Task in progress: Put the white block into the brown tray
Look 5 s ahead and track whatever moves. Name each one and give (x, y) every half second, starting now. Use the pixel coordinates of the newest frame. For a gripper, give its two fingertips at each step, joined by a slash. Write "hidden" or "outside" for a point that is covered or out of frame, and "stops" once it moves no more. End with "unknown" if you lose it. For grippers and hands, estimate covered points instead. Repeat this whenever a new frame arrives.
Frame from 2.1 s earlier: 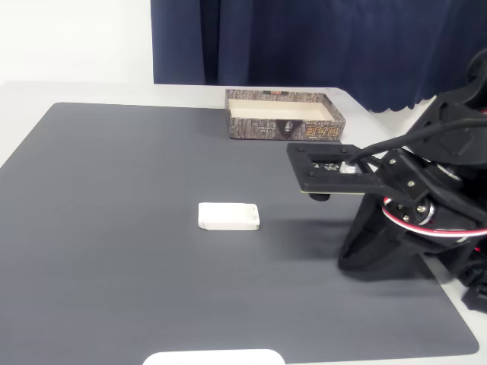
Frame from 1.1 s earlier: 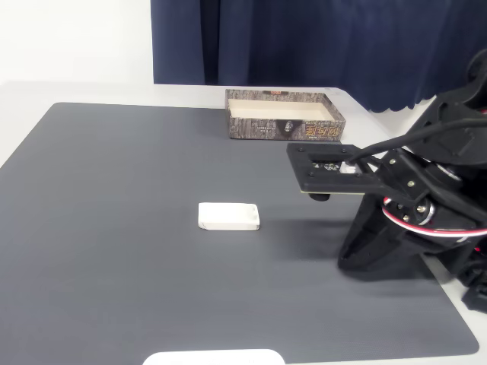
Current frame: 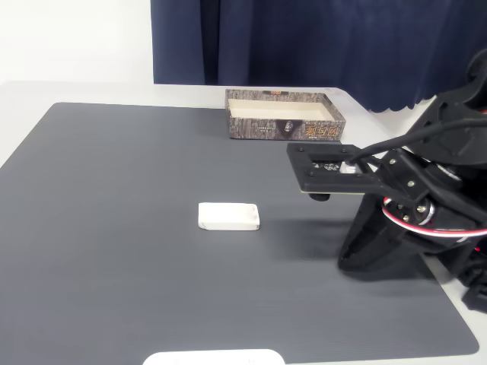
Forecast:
gripper: (362, 269)/(362, 269) (363, 271)/(363, 271) (358, 240)/(358, 240) (295, 195)/(295, 195) (245, 196)/(245, 196) (238, 195)/(238, 195) (238, 192)/(240, 196) (234, 185)/(243, 213) (234, 194)/(238, 221) (223, 202)/(226, 230) (224, 205)/(227, 232)

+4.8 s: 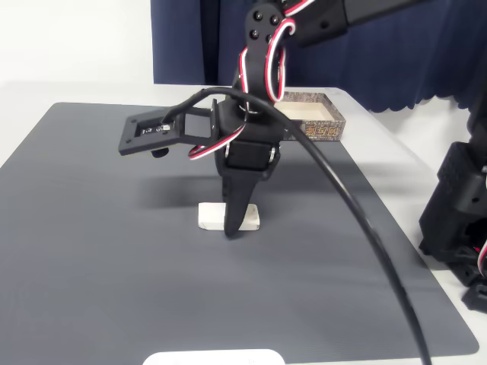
white block: (229, 217) (229, 217) (230, 219) (234, 194) (240, 163) (245, 132) (264, 117) (282, 101) (289, 98) (284, 104) (277, 112)
gripper: (224, 205)/(226, 233) (224, 208)/(227, 234) (228, 212)/(230, 233) (229, 215)/(231, 231) (230, 194)/(231, 207) (249, 124)/(247, 133) (284, 85)/(280, 91) (290, 88)/(286, 93) (289, 97)/(288, 103) (283, 102)/(286, 109) (275, 110)/(277, 117)

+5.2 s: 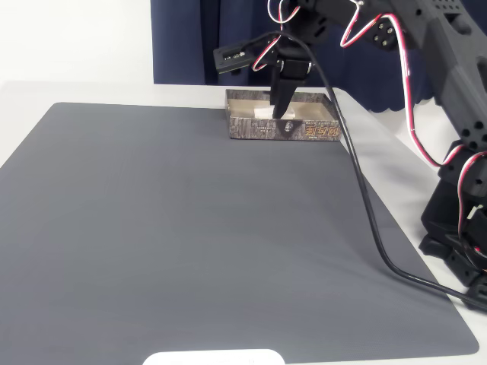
gripper: (273, 109)/(275, 116) (272, 107)/(275, 122) (271, 105)/(275, 122) (272, 100)/(272, 100) (266, 114)/(266, 114) (319, 179)/(319, 179) (345, 220)/(345, 220) (340, 234)/(340, 235) (335, 255)/(336, 255) (355, 261)/(355, 261) (356, 261)/(356, 261)

